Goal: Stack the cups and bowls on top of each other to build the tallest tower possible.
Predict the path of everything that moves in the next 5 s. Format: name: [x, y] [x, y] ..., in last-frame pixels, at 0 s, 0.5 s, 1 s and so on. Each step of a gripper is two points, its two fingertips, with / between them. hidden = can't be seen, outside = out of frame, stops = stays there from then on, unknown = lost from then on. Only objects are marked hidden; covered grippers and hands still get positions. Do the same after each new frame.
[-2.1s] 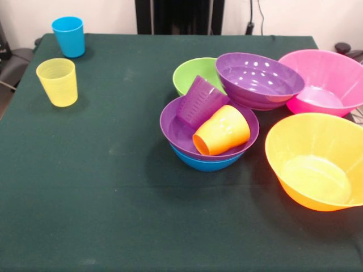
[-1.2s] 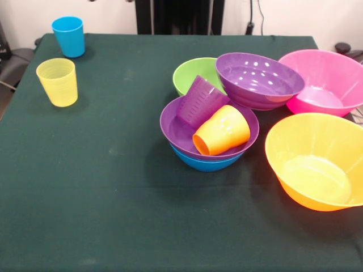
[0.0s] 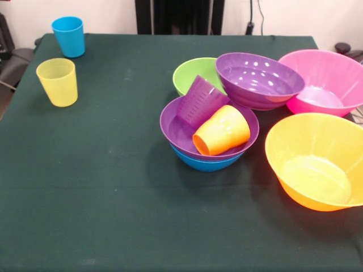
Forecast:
gripper: [7, 47]/outside outside [9, 66]/outside [11, 69]/outside [10, 73]/outside [6, 67]/outside [2, 50]/outside [16, 42]/outside [24, 44]/outside [11, 55]/outside [6, 63]/outside

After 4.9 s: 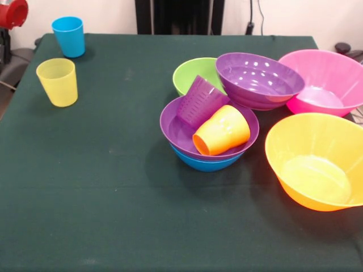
gripper: [2, 62]/outside [22, 64]/[0, 56] [30, 62]/[8, 54] [19, 63]/outside [25, 65]/[5, 57] [24, 68]/[4, 60] [32, 68]/[12, 60] [48, 68]/[28, 61] [64, 70]/[44, 63] [61, 77]/[43, 70] [54, 81]/[37, 75]

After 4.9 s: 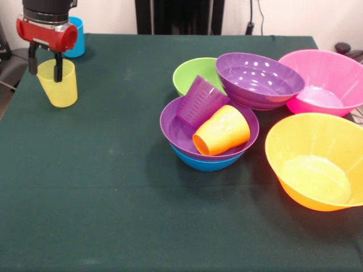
gripper: [56, 81]/[38, 75] [54, 81]/[36, 75] [62, 81]/[44, 75] [64, 80]/[46, 74] [61, 78]/[43, 71] [63, 80]/[44, 73] [71, 78]/[52, 71] [82, 78]/[64, 71] [82, 83]/[64, 76] [65, 87]/[48, 80] [40, 81]/[23, 74]

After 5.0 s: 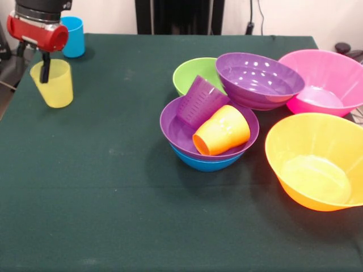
gripper: [41, 81]/[23, 74] [36, 76]/[36, 76] [41, 77]/[41, 77] [44, 77]/[39, 76] [51, 80]/[32, 73] [53, 78]/[35, 71] [67, 76]/[48, 69] [65, 76]/[47, 69] [54, 74]/[36, 67] [57, 74]/[38, 66] [66, 73]/[47, 65]

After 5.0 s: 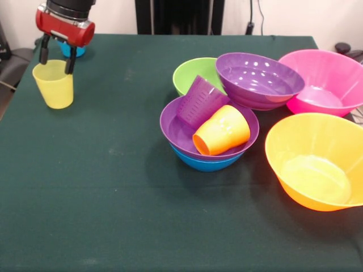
yellow translucent cup: [54, 83] [52, 84] [52, 84] [52, 84] [52, 84] [52, 84] [70, 79] [64, 82] [60, 82] [58, 80] [52, 82]
gripper: [66, 73]/[47, 65] [68, 74]/[50, 67] [72, 80]/[53, 73] [68, 81]/[50, 74] [75, 85]/[57, 78] [85, 91]/[68, 85] [99, 97]/[82, 92] [79, 92]/[77, 92] [75, 92]/[75, 92] [78, 92]/[78, 92] [71, 92]/[71, 92]

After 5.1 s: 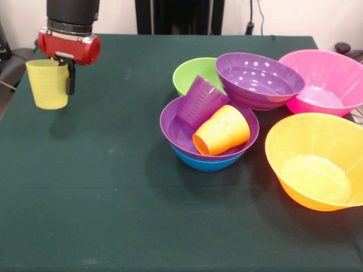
yellow translucent cup: [48, 83] [53, 65] [60, 37] [56, 11] [75, 0] [116, 5] [152, 21] [164, 36] [163, 51] [167, 34] [194, 14]
gripper: [67, 93]/[67, 93] [73, 75]/[73, 75] [82, 47]/[82, 47] [73, 13]/[73, 13] outside [140, 1]/[140, 1] [173, 26]/[173, 26] [186, 59]/[186, 59] [179, 67]/[179, 67] [189, 45]/[189, 45] [219, 26]/[219, 26]

